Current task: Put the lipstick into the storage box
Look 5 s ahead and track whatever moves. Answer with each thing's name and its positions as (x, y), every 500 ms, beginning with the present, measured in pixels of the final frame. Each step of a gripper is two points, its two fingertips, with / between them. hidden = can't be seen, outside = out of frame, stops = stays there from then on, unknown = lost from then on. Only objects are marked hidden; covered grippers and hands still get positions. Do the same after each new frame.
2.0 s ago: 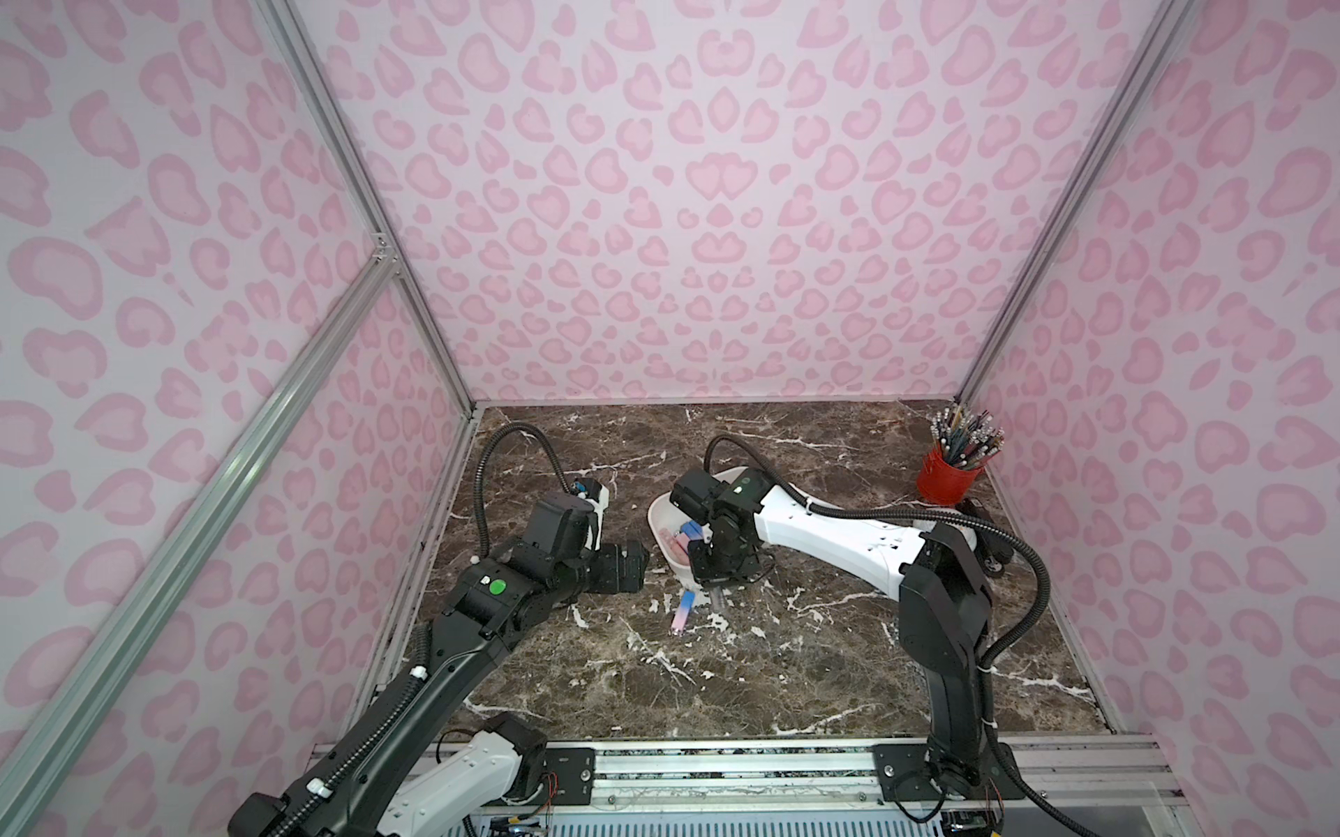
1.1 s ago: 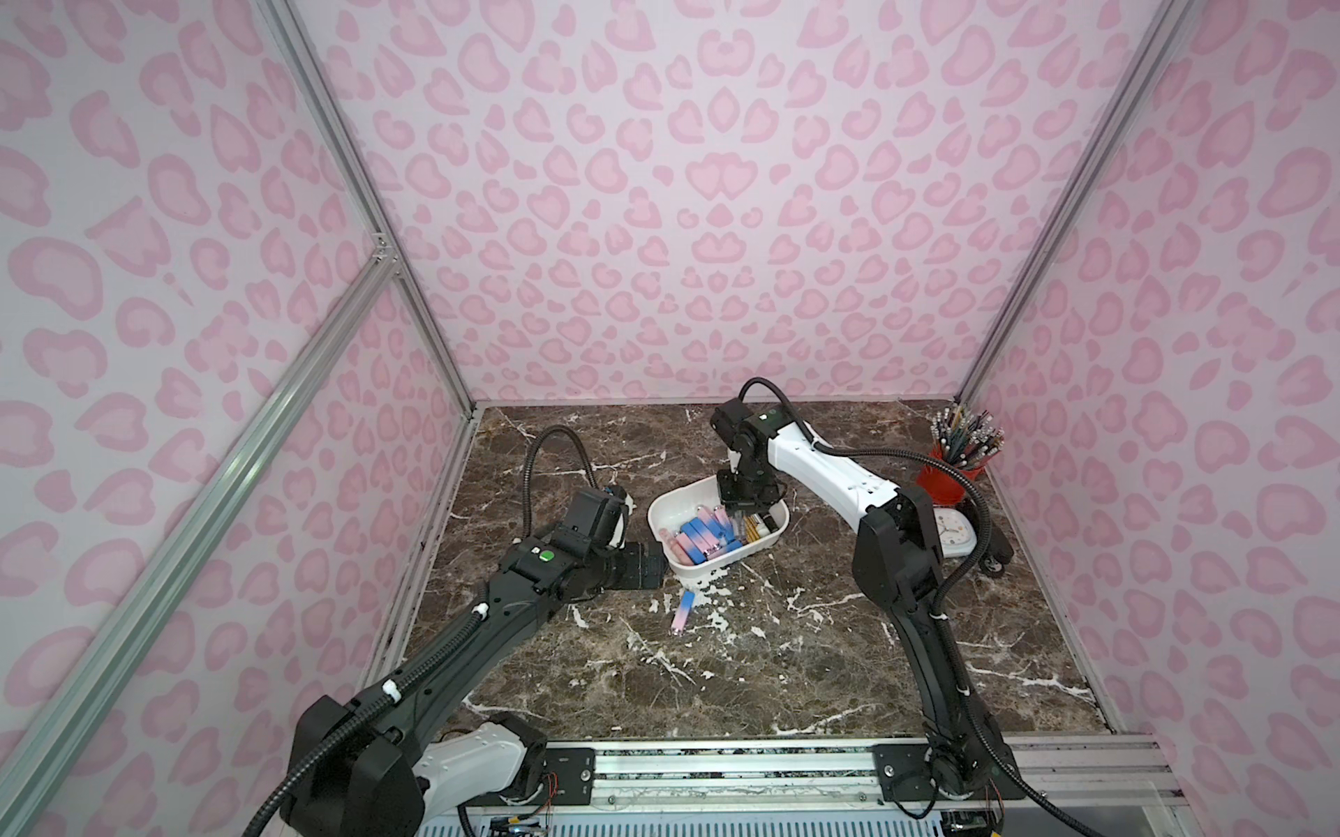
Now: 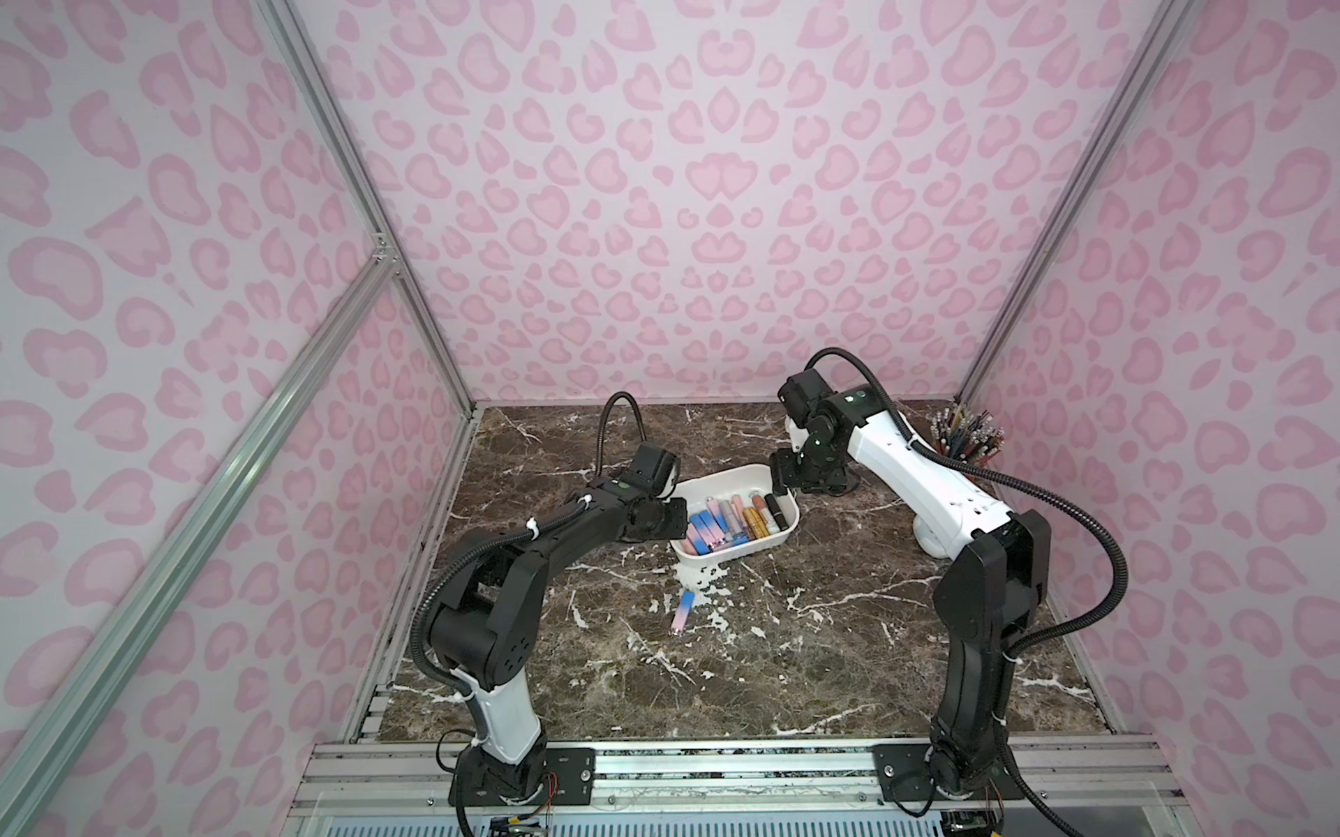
robot's left gripper: (665, 526)/(688, 526) (672, 491)/(692, 490) (643, 489)/(689, 488) (644, 598)/(698, 600) (652, 619)/(694, 622) (669, 611)/(697, 617) (676, 615)/(692, 619) (685, 600)/(695, 602) (702, 515)/(713, 518) (711, 511)/(721, 513) (711, 516)/(725, 519)
robot's right gripper: (775, 492)/(812, 491) (782, 486)/(818, 486) (783, 497)/(823, 497) (791, 519)/(834, 518) (815, 556)/(859, 556) (818, 554)/(862, 555) (814, 550)/(857, 550) (811, 542)/(854, 542) (815, 530)/(856, 531) stops

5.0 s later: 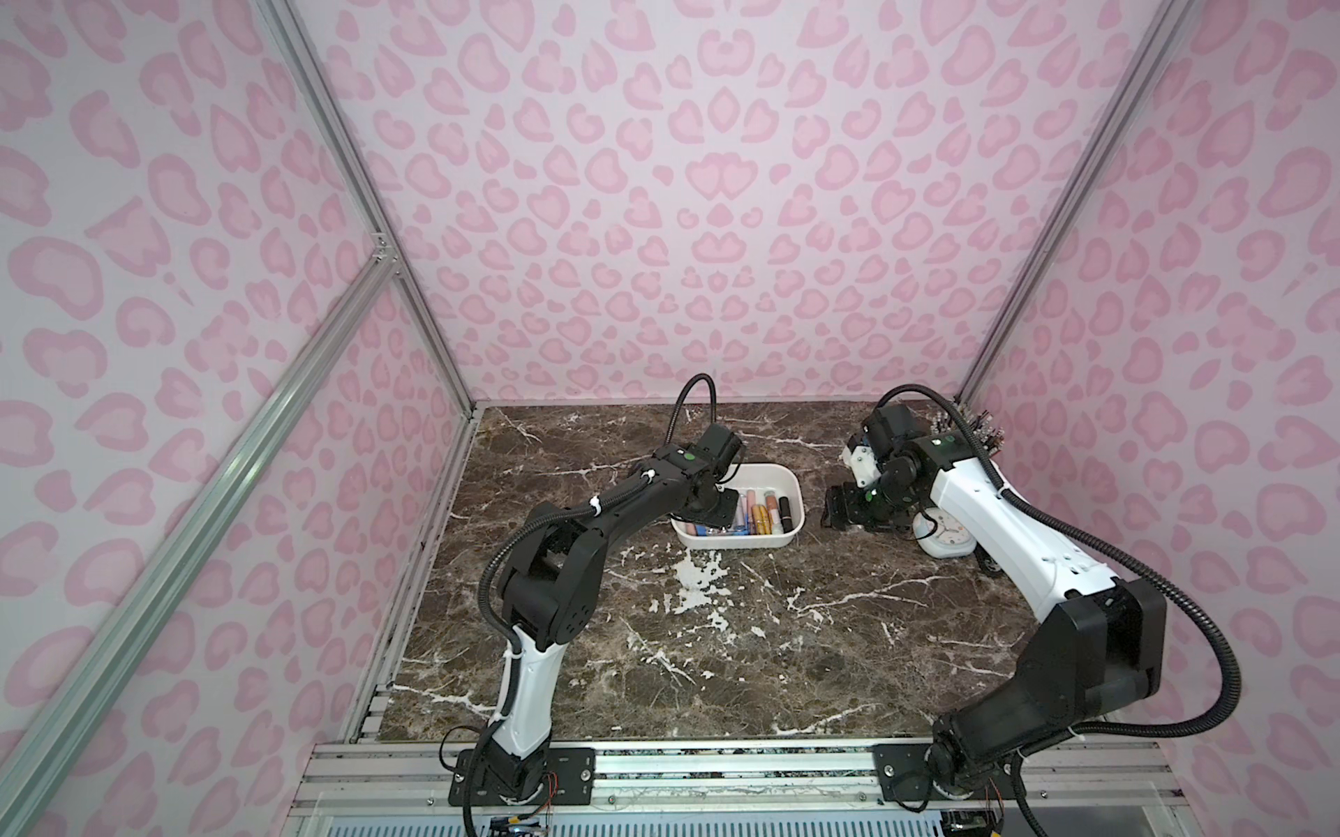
robot's left gripper: (712, 517)/(724, 519) (689, 484)/(735, 493) (590, 485)/(645, 485) (502, 512)/(558, 499) (491, 528)/(543, 513) (499, 523)/(550, 510) (499, 507)/(551, 495) (553, 435)/(594, 429) (577, 447)/(609, 448) (548, 463)/(595, 459) (567, 474)/(582, 476)
robot's right gripper: (823, 525)/(863, 528) (820, 522)/(861, 524) (821, 522)/(870, 525) (867, 522)/(924, 522) (905, 517)/(962, 530) (880, 508)/(932, 513) stops

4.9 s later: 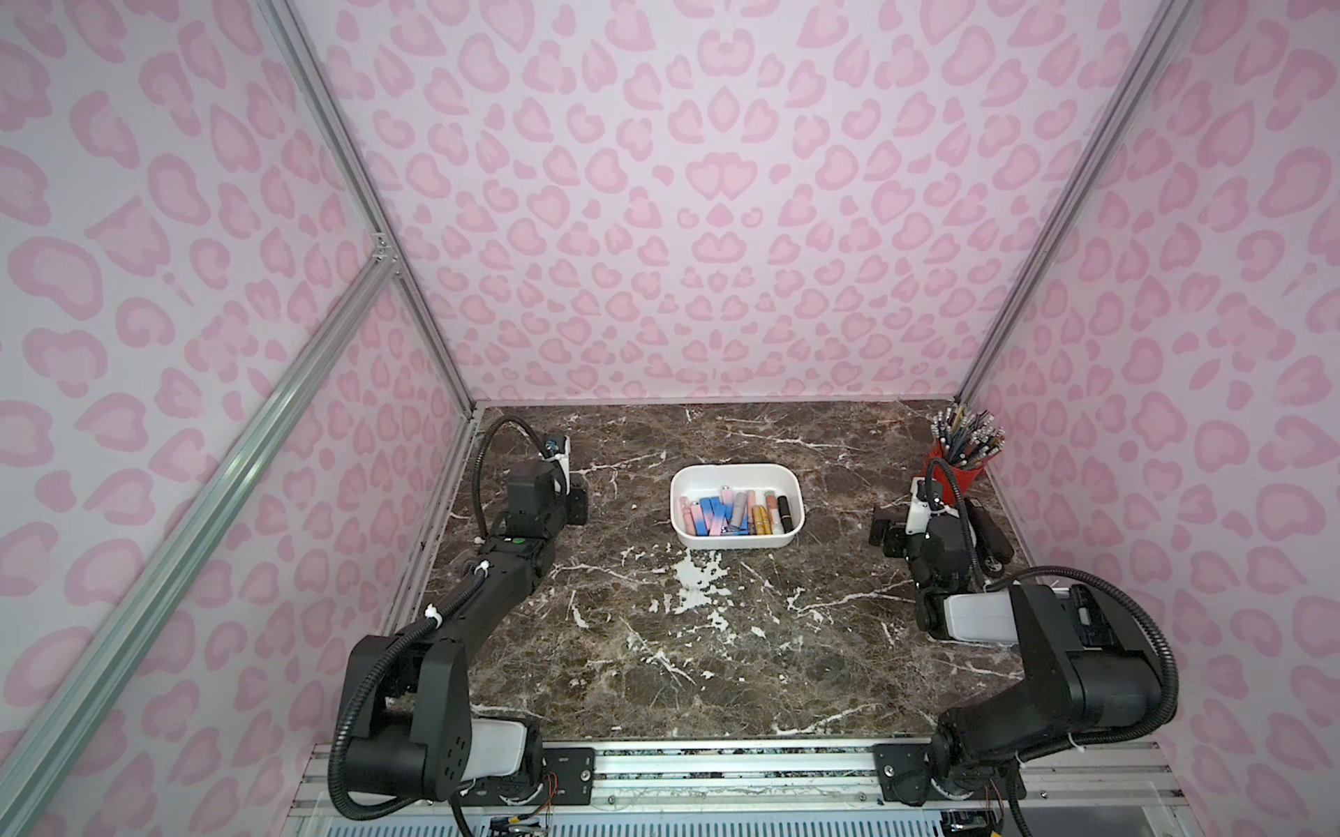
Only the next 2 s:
robot's left gripper: (564, 479)/(578, 480) (520, 492)/(573, 491) (519, 522)/(571, 520) (515, 513)/(566, 508) (515, 513)/(566, 508)

